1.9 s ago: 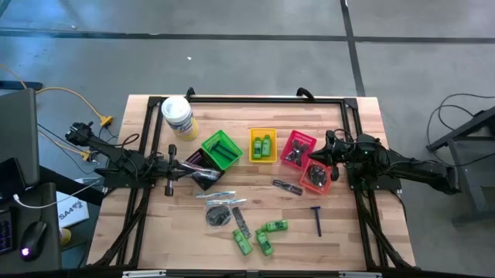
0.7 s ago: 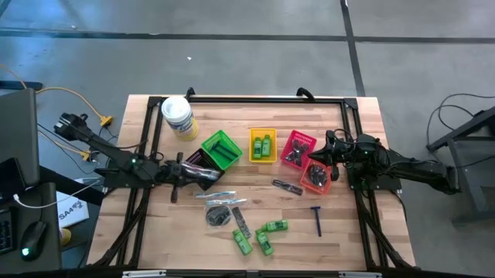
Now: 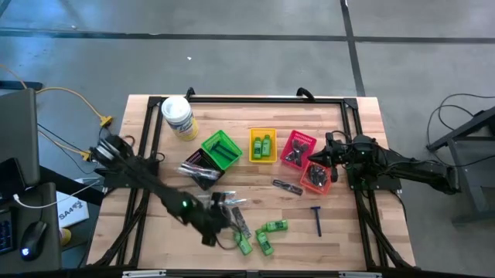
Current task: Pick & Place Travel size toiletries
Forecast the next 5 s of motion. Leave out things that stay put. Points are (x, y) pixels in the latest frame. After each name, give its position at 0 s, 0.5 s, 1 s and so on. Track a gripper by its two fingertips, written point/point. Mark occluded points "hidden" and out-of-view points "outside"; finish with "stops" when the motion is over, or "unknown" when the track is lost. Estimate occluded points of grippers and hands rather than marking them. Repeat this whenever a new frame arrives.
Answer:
clear bag with black item: (218, 215) hidden hidden hidden (211, 210) (207, 191) (221, 178) (251, 180) (270, 184) (281, 188) (279, 187)
robot's left gripper: (231, 217)/(230, 223) (230, 211)/(229, 223) (226, 209)/(227, 221) (225, 218)/(225, 218) (219, 225)/(219, 225) (206, 190)/(206, 190) (217, 179)/(217, 179) (251, 186)/(251, 186) (270, 187)/(270, 187) (276, 189)/(276, 189) (277, 184)/(277, 184)
robot's right gripper: (308, 158)/(308, 158) (308, 158)/(308, 158) (307, 157)/(307, 157) (307, 157)/(307, 157) (308, 159)/(308, 159) (308, 162)/(308, 162) (310, 163)/(309, 163) (310, 176)/(306, 164) (307, 175)/(303, 160) (296, 178)/(290, 162) (284, 192)/(274, 178)

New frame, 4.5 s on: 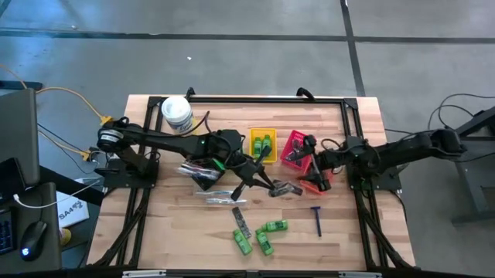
clear bag with black item: (281, 188) (279, 187) (277, 185) (276, 184) (276, 183) (277, 183) (275, 178) (286, 165) (308, 160) (325, 156) (323, 159)
robot's left gripper: (276, 189)/(276, 189) (277, 184)/(277, 184) (270, 181)/(270, 181) (272, 180)/(272, 180) (273, 180)/(273, 180) (272, 181)/(272, 181) (264, 176)/(262, 180) (226, 166)/(224, 173) (200, 162)/(200, 162) (193, 161)/(193, 161) (195, 163)/(195, 163)
robot's right gripper: (296, 178)/(290, 162) (284, 192)/(274, 178) (287, 186)/(278, 172) (289, 194)/(279, 179) (277, 195)/(269, 180) (272, 189)/(271, 188) (270, 185)/(269, 183) (282, 172)/(281, 171) (307, 163)/(306, 162) (325, 159)/(325, 158) (329, 161)/(328, 160)

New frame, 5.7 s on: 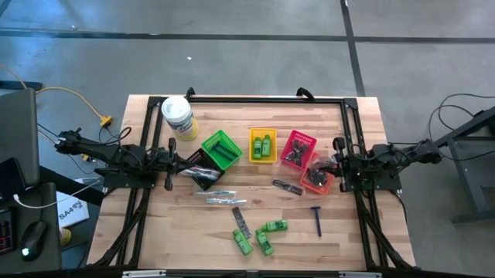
clear bag with black item: (322, 163) (319, 153) (307, 147) (307, 151) hidden hidden hidden hidden hidden hidden hidden
robot's right gripper: (319, 168)/(318, 166) (315, 158)/(315, 156) (308, 152)/(308, 150) (323, 169)/(324, 168) (321, 176)/(322, 174) (324, 176)/(324, 175) (323, 172)/(324, 170) (321, 183)/(324, 175) (329, 188)/(332, 176) (315, 171)/(318, 165) (316, 170)/(316, 170)

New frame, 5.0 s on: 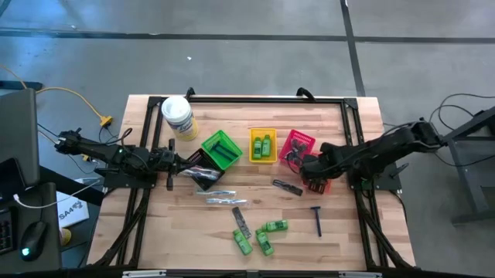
robot's right gripper: (316, 170)/(316, 170) (315, 176)/(315, 176) (316, 182)/(316, 182) (312, 179)/(312, 179) (303, 182)/(303, 182) (320, 173)/(320, 173) (326, 170)/(326, 170) stops

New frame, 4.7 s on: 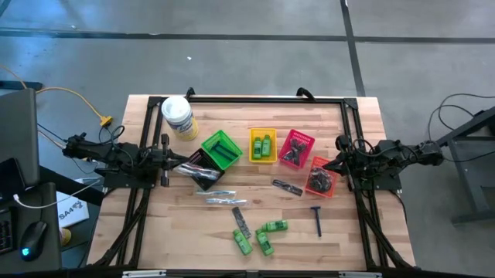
robot's left gripper: (190, 158)/(190, 158) (190, 160)/(190, 160) (190, 160)/(190, 160) (190, 160)/(190, 160) (190, 160)/(190, 160) (190, 160)/(190, 160) (190, 160)/(190, 160) (190, 161)/(190, 161) (207, 166)/(207, 166) (224, 171)/(224, 171) (227, 170)/(227, 170)

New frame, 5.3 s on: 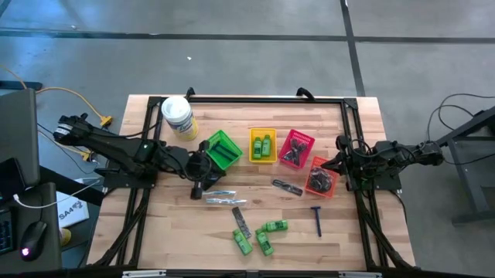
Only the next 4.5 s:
robot's left gripper: (226, 173)/(226, 173) (218, 164)/(218, 164) (203, 166)/(203, 166) (195, 164)/(195, 164) (207, 180)/(207, 180) (234, 214)/(231, 220) (246, 240)/(236, 251) (248, 238)/(238, 250) (246, 239)/(239, 248) (243, 242)/(239, 247)

